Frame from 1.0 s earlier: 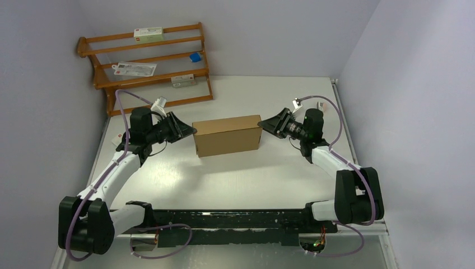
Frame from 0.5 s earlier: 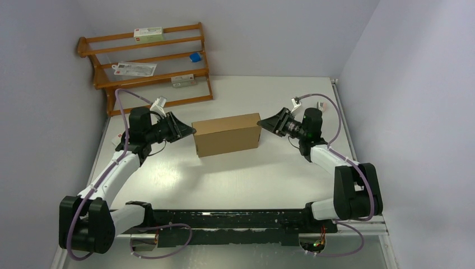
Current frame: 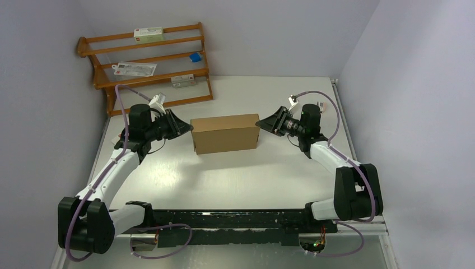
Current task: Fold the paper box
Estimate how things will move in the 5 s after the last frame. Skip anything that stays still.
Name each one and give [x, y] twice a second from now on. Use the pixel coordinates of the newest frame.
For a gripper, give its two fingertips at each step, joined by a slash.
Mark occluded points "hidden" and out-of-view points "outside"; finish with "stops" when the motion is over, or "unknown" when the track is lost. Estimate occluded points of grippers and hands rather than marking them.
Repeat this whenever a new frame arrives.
robot's left gripper: [189, 129]/[191, 128] [190, 128]/[191, 127] [190, 123]/[192, 123] [187, 122]/[191, 120] [182, 122]/[190, 118] [183, 119]/[190, 114] [188, 118]/[191, 116] [188, 118]/[191, 116] [187, 118]/[190, 117] [186, 116]/[189, 115] [182, 115]/[189, 113]
robot's right gripper: [258, 124]/[261, 126] [258, 126]/[261, 128] [259, 125]/[261, 127] [260, 120]/[262, 122] [259, 117]/[263, 120] [257, 114]/[261, 117] [254, 119]/[257, 121] stops

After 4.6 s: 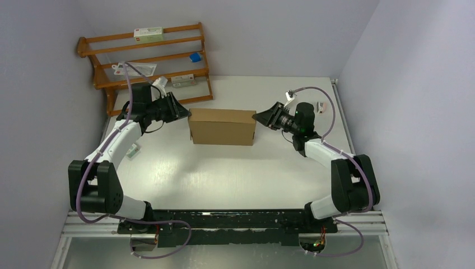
brown cardboard box: [222, 126] [224, 127] [226, 127] [226, 127] [225, 128] [223, 131] [222, 137] [226, 139] [231, 144] stops
robot's left gripper: [186, 115]/[189, 114] [178, 116]/[186, 112] [163, 107]/[179, 105] [147, 116]/[171, 116] [139, 116]/[165, 114] [138, 116]/[164, 114] [125, 118]/[152, 112] [122, 119]/[149, 112] [123, 119]/[149, 113] [130, 119]/[156, 114] [143, 120]/[167, 119]
robot's right gripper: [255, 118]/[257, 119] [257, 119]/[262, 120] [243, 118]/[259, 113] [225, 122]/[239, 108] [223, 127]/[232, 109] [222, 134]/[225, 121] [224, 143]/[223, 129] [228, 150]/[227, 136] [233, 171]/[232, 150] [223, 162]/[233, 141] [263, 122]/[286, 122]

